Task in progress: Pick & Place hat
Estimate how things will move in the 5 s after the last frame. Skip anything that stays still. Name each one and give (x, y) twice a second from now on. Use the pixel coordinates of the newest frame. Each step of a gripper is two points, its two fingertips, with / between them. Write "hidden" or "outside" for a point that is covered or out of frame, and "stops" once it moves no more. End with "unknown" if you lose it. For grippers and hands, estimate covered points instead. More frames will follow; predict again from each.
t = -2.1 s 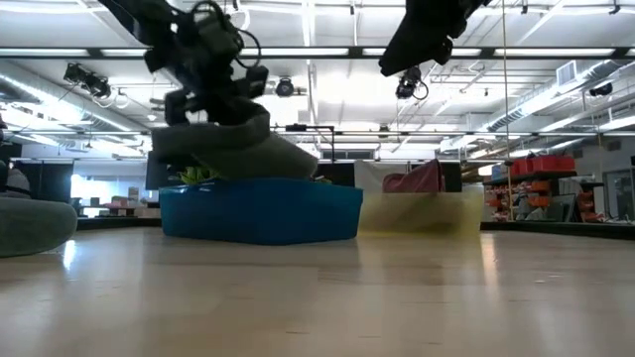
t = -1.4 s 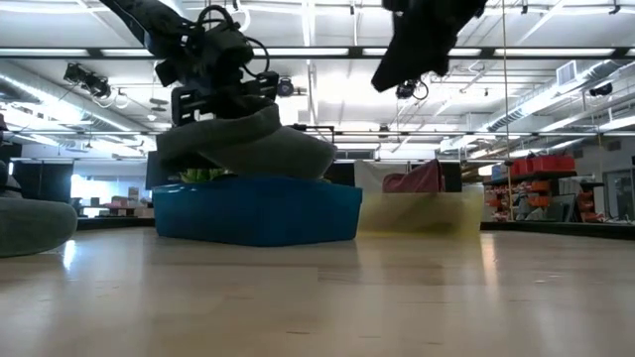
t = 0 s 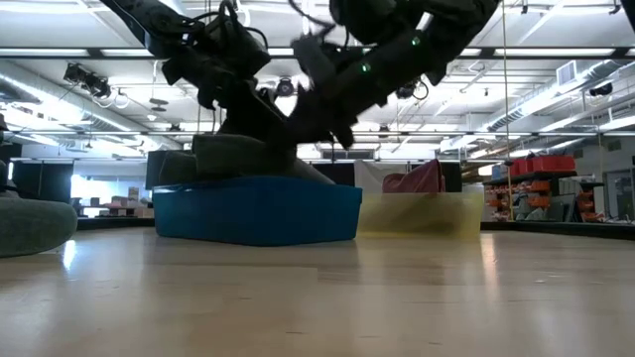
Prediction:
grey cloth hat: (246, 164) (248, 164) (263, 174) (271, 180) (295, 188) (300, 188) (298, 190) (323, 178) (327, 180) (324, 172) (320, 172)
blue plastic bin: (258, 211) (260, 211) (276, 211) (280, 211) (301, 211) stops
yellow plastic bin: (419, 214) (419, 214) (419, 214) (419, 214) (433, 214) stops
robot's left gripper: (290, 123)/(282, 122) (306, 102)/(297, 100) (301, 102)/(290, 96) (281, 162)/(273, 162) (264, 179)/(263, 180) (251, 188)/(250, 188) (257, 185)/(256, 185) (270, 179)/(269, 180) (285, 168)/(284, 169) (269, 156)/(268, 157) (265, 134)/(265, 134)
robot's right gripper: (271, 144)/(271, 144) (284, 157)/(284, 157) (299, 170)/(299, 170) (299, 169)/(299, 169) (297, 174)/(297, 174) (301, 140)/(301, 140) (332, 187)/(332, 187) (304, 150)/(304, 150) (310, 163)/(310, 163) (302, 133)/(303, 134) (345, 145)/(346, 146)

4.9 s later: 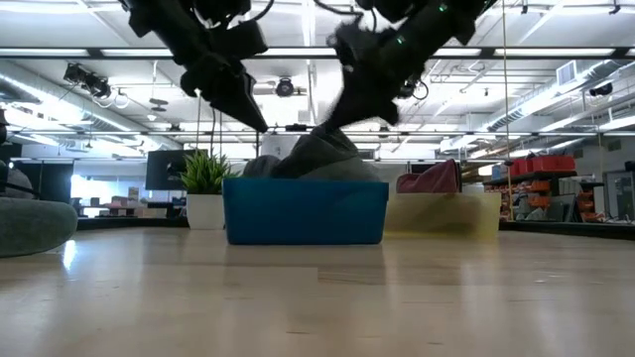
grey cloth hat: (321, 171) (316, 176) (311, 190) (303, 187) stops
grey cloth hat: (15, 226) (15, 226) (15, 226) (15, 226) (15, 226) (15, 226) (15, 226) (30, 220) (111, 109) (233, 144) (267, 153)
robot's left gripper: (267, 129)/(266, 129) (265, 158)/(264, 159) (267, 174)/(266, 174) (262, 178)/(262, 178) (165, 114)/(163, 112) outside outside outside (173, 96)/(173, 96) (268, 118)/(267, 119) (296, 142)/(296, 142)
robot's right gripper: (324, 126)/(326, 128) (352, 167)/(352, 167) (335, 192)/(335, 192) (340, 181)/(340, 181) (340, 136)/(341, 137) (343, 138)/(343, 139) (345, 140)/(345, 141) (343, 139)/(343, 139) (339, 135)/(340, 135) (374, 125)/(374, 125) (398, 87)/(398, 87)

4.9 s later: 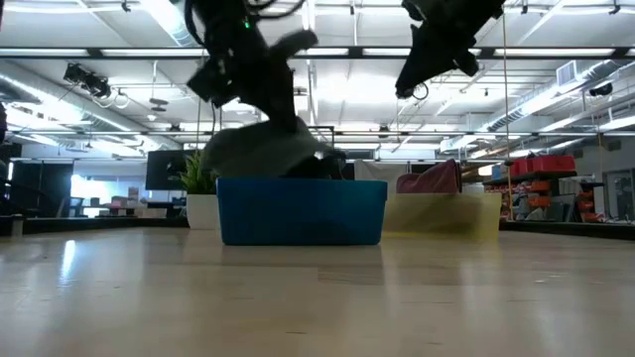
grey cloth hat: (266, 152) (271, 160) (278, 158) (277, 159) (277, 158) (278, 160) (279, 163) (303, 174) (294, 165) (295, 165) (295, 173)
blue plastic bin: (302, 211) (289, 211) (302, 211) (305, 211) stops
robot's left gripper: (293, 129)/(293, 129) (301, 169)/(299, 169) (325, 161)/(316, 166) (318, 161)/(305, 167) (318, 92)/(308, 101) (241, 79)/(233, 79) (240, 154)/(234, 157) (275, 172)/(272, 175) (221, 153)/(216, 155) (205, 31)/(204, 29) (198, 1)/outside
robot's right gripper: (398, 89)/(398, 89) (397, 88)/(398, 89) (386, 91)/(387, 91) (351, 120)/(352, 120) (361, 61)/(362, 62) (358, 73)/(359, 73) (324, 147)/(325, 147) (326, 186)/(326, 186) (324, 163)/(325, 163) (313, 83)/(314, 84) (290, 174)/(291, 174)

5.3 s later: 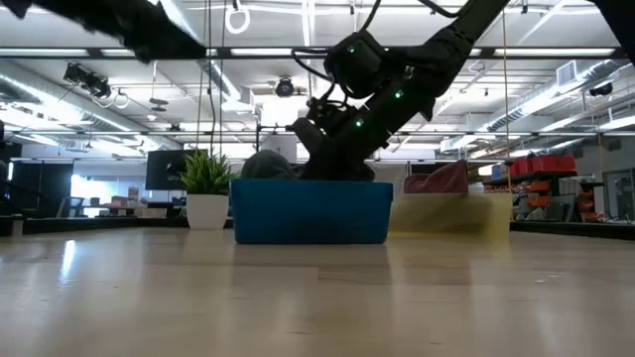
robot's left gripper: (206, 51)/(206, 48) (203, 91)/(204, 88) (196, 27)/(196, 23) (160, 35)/(161, 31) (167, 72)/(169, 68) (172, 92)/(172, 89) stops
robot's right gripper: (301, 200)/(301, 200) (290, 171)/(291, 171) outside outside (505, 24)/(504, 25) (513, 51)/(512, 52) (516, 91)/(514, 91) (517, 97)/(516, 98) stops

